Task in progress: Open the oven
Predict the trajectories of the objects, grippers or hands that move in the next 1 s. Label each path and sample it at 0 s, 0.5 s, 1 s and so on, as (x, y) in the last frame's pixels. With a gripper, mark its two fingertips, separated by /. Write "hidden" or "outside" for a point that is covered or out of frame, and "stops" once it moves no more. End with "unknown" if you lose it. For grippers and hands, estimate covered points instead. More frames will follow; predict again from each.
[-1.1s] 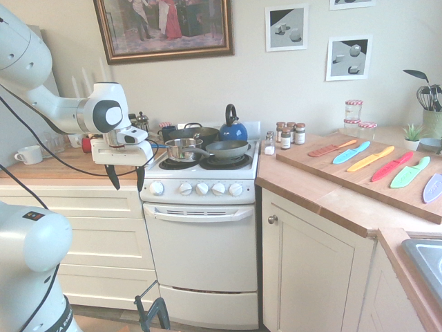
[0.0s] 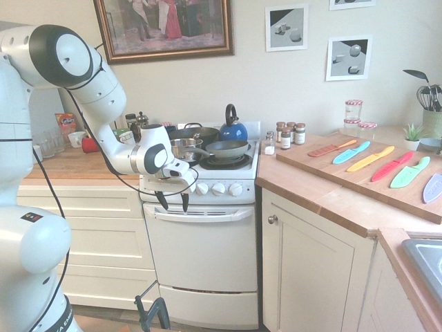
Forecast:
robot gripper: (167, 210)/(185, 212) (171, 212)/(190, 213) (174, 215)/(193, 216)

